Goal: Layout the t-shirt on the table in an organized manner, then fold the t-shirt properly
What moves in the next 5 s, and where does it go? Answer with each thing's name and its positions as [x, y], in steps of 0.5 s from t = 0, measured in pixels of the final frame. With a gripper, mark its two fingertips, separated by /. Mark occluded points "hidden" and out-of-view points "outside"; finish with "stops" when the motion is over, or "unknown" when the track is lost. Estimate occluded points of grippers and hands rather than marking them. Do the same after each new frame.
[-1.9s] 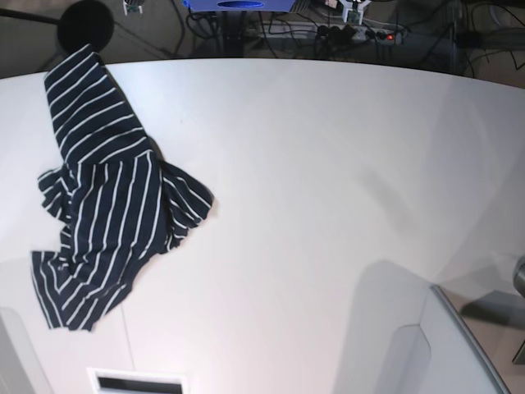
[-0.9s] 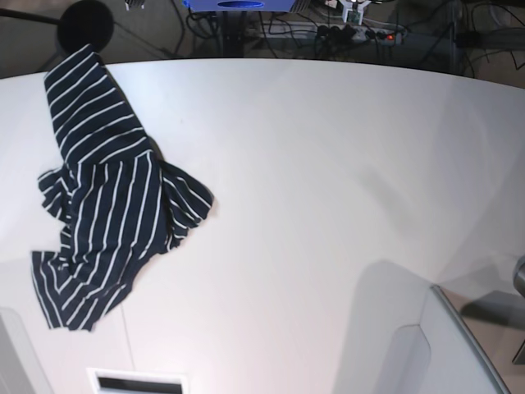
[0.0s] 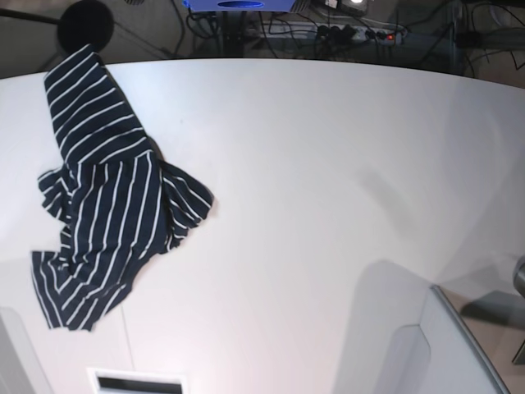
robot's left gripper: outside [368, 22]/[368, 22] [330, 91]/[330, 91] [325, 100]/[325, 100] [372, 102]/[372, 102] [367, 95]/[367, 95] [367, 92]/[367, 92] [370, 92]/[370, 92] [369, 92]/[369, 92] [369, 86]/[369, 86] [369, 84]/[369, 84]
robot's right gripper: outside [88, 33]/[88, 33] [153, 186]/[116, 188] [176, 233]/[143, 242] [190, 221]/[161, 232] [156, 225]/[146, 228] [155, 226]/[152, 227] [172, 246]/[152, 250] [161, 237]/[142, 241] [160, 235]/[144, 239] [155, 237]/[154, 238]

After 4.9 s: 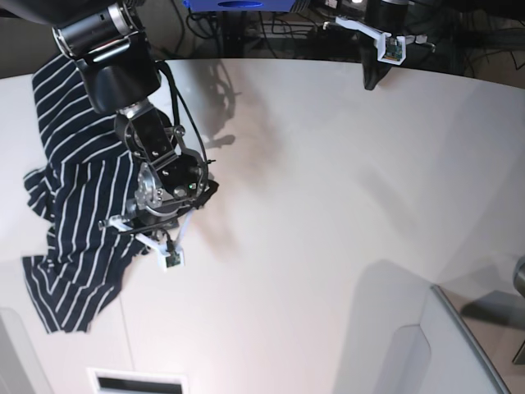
navy striped t-shirt: [98, 197] [119, 207] [151, 198] [176, 190] [175, 190] [175, 190] [175, 190] [175, 190] [175, 190] [175, 190] [186, 193]
robot's left gripper: [369, 84]/[369, 84] [369, 88]/[369, 88] [401, 104]/[401, 104] [413, 124]/[413, 124] [414, 115]/[414, 115] [411, 118]/[411, 118] [347, 178]/[347, 178] [287, 249]/[287, 248] [238, 259]/[238, 259] [234, 250]/[233, 250] [263, 236]/[263, 236]
robot's right gripper: [153, 237]/[152, 237] [205, 266]/[204, 266] [312, 205]/[311, 206] [316, 142]/[315, 143] [315, 142]/[296, 152] [292, 195]/[291, 195] [260, 202]/[259, 202] [218, 163]/[217, 163] [200, 149]/[199, 149] [189, 140]/[188, 140] [142, 141]/[141, 141]

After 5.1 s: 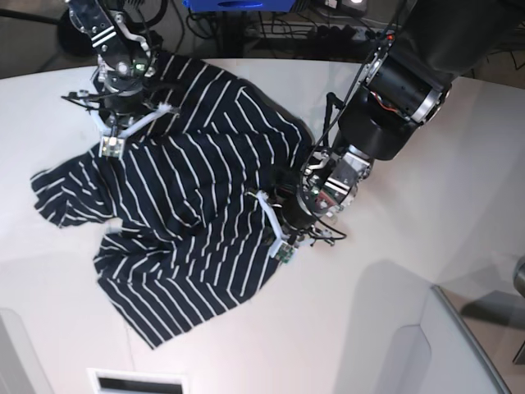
navy striped t-shirt: [189, 194] [217, 200] [230, 209] [228, 208] [226, 204] [224, 199] [219, 198] [214, 197] [218, 193] [207, 180] [202, 175]
robot's left gripper: [272, 234]/[272, 233] [346, 207]/[346, 207] [363, 237]/[363, 237] [322, 234]/[322, 234] [350, 188]/[350, 188] [283, 150]/[283, 150] [300, 255]/[300, 255] [272, 270]/[271, 270] [290, 249]/[289, 249] [326, 201]/[325, 201] [296, 247]/[296, 247]
robot's right gripper: [130, 139]/[129, 139] [102, 193]/[101, 193] [103, 243]/[102, 243] [158, 150]/[158, 150] [90, 179]/[90, 179] [64, 238]/[63, 238] [136, 179]/[136, 178] [175, 151]/[175, 151] [186, 149]/[186, 149] [110, 177]/[110, 177] [119, 184]/[118, 184]

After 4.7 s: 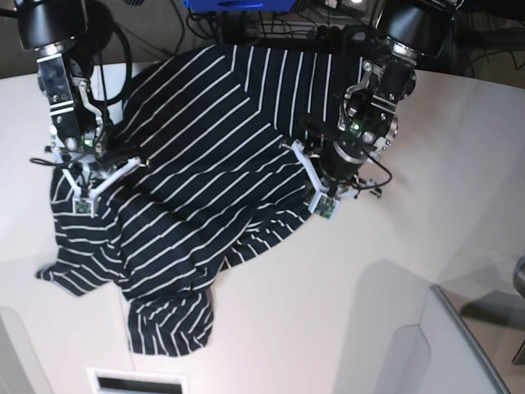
navy striped t-shirt: [200, 174] [204, 175] [207, 176] [210, 177] [212, 178] [201, 181] [201, 181] [198, 179] stops
robot's left gripper: [312, 196]/[312, 195] [281, 258]/[280, 258] [259, 243]/[259, 243] [323, 241]/[323, 241] [381, 196]/[380, 196] [384, 241]/[383, 241] [329, 208]/[329, 208] [412, 184]/[411, 184] [417, 215]/[417, 215] [379, 193]/[379, 193] [423, 176]/[423, 176]
robot's right gripper: [109, 177]/[109, 177] [128, 167]/[128, 167] [131, 164]/[130, 164] [116, 174]/[115, 174] [102, 178]/[101, 178] [109, 195]/[109, 195] [123, 184]/[122, 184] [95, 192]/[95, 192] [126, 204]/[126, 204] [139, 206]/[139, 206] [195, 217]/[195, 217]

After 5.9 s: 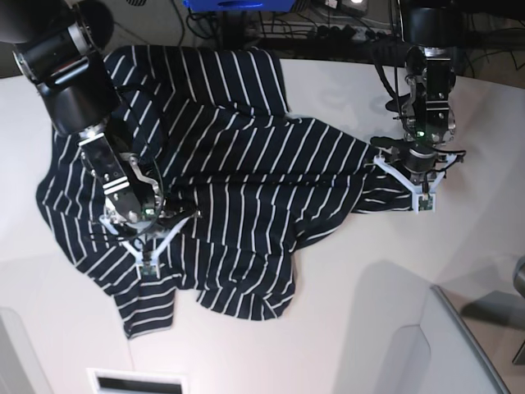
navy striped t-shirt: [197, 178] [210, 176] [205, 175] [189, 176] [189, 176] [189, 176] [189, 176] [229, 184] [257, 188] [259, 189] [254, 189]
robot's left gripper: [406, 185]/[406, 185] [428, 156]/[427, 156] [442, 146]/[442, 146] [450, 178]/[450, 178] [396, 206]/[396, 206] [321, 243]/[320, 243] [254, 252]/[254, 252] [325, 255]/[325, 254] [372, 249]/[371, 249] [360, 272]/[360, 272] [336, 243]/[335, 243]
robot's right gripper: [156, 233]/[156, 233] [131, 232]/[131, 232] [107, 226]/[107, 226] [151, 260]/[151, 260] [176, 252]/[176, 252] [96, 223]/[96, 223] [98, 150]/[98, 150] [95, 128]/[95, 128] [126, 142]/[125, 142] [135, 154]/[135, 154] [124, 143]/[124, 143]

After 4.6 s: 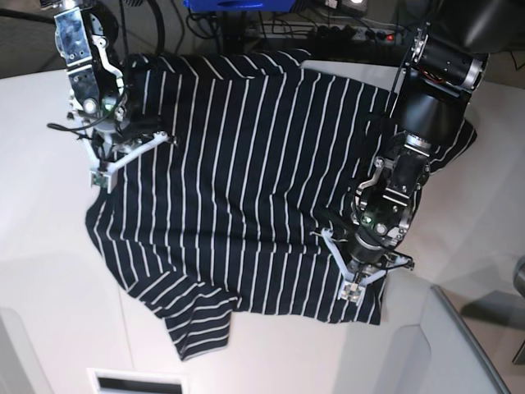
navy striped t-shirt: [259, 189] [253, 189] [226, 195] stops
robot's left gripper: [354, 269]/[354, 269] [325, 236]/[325, 236] [297, 259]/[297, 259] [302, 263]/[302, 263] [416, 227]/[416, 227] [475, 164]/[474, 164] [494, 138]/[476, 141] [477, 122]/[460, 123] [493, 109]/[477, 111] [471, 92]/[455, 93] [464, 96]/[449, 97]
robot's right gripper: [136, 153]/[136, 153] [111, 148]/[111, 148] [76, 159]/[76, 159] [47, 192]/[37, 186] [76, 163]/[46, 147] [92, 118]/[70, 99] [95, 112]/[73, 92] [96, 107]/[74, 91] [120, 109]/[100, 97] [117, 105]/[104, 97] [113, 96]/[112, 96]

